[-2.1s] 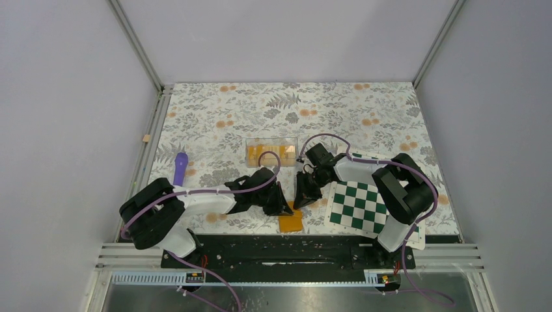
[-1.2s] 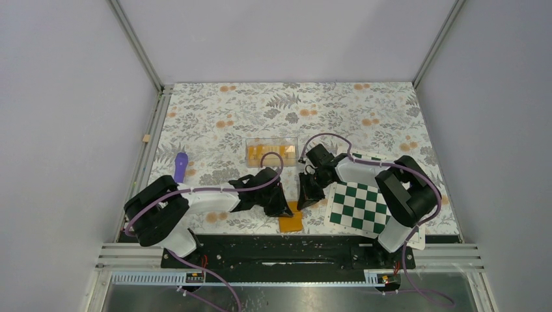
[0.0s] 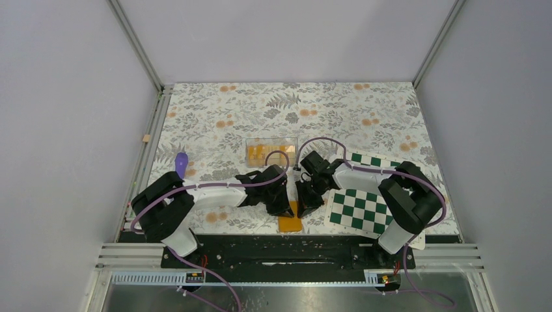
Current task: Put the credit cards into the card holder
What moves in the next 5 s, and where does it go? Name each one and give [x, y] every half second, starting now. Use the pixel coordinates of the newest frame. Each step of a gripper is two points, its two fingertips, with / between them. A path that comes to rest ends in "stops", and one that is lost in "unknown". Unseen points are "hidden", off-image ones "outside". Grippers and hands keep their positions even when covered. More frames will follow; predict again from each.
robot's left gripper: [292, 216]/[292, 216] [292, 216]/[293, 216] [292, 216]/[293, 216] [292, 216]/[293, 216] [285, 219]/[294, 217] stops

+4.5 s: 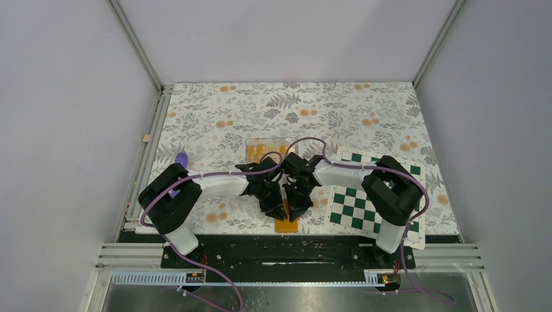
orange card holder: [286, 217] [287, 217] [287, 217] [288, 214] [288, 212] [287, 211] [287, 210] [288, 210] [290, 210] [294, 210] [296, 209]
robot's left gripper: [282, 221]/[285, 220] [282, 221]/[285, 220] [284, 220]/[287, 219] [285, 213]/[289, 212] [285, 212]/[289, 211] [284, 210]/[288, 208] [284, 210]/[288, 209] [284, 211]/[289, 209] [285, 212]/[288, 211] [288, 211]/[291, 210] [293, 210]/[296, 209]
robot's right gripper: [291, 221]/[291, 221] [291, 223]/[291, 223] [292, 222]/[292, 222] [294, 213]/[294, 213] [296, 210]/[296, 210] [294, 208]/[294, 208] [293, 208]/[293, 208] [293, 209]/[293, 209] [292, 211]/[292, 211] [293, 208]/[293, 208] [299, 206]/[299, 206]

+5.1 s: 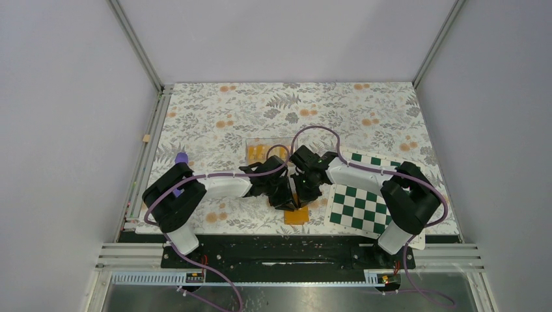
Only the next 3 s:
robot's left gripper: [293, 210]/[296, 209] [293, 210]/[296, 209] [291, 209]/[296, 207] [279, 193]/[288, 190] [264, 195]/[276, 187] [223, 171]/[241, 165] [191, 170]/[217, 166]
robot's right gripper: [300, 206]/[300, 206] [300, 207]/[300, 207] [300, 207]/[300, 207] [299, 206]/[299, 206] [305, 193]/[305, 193] [341, 168]/[365, 172] [369, 174]/[393, 179]

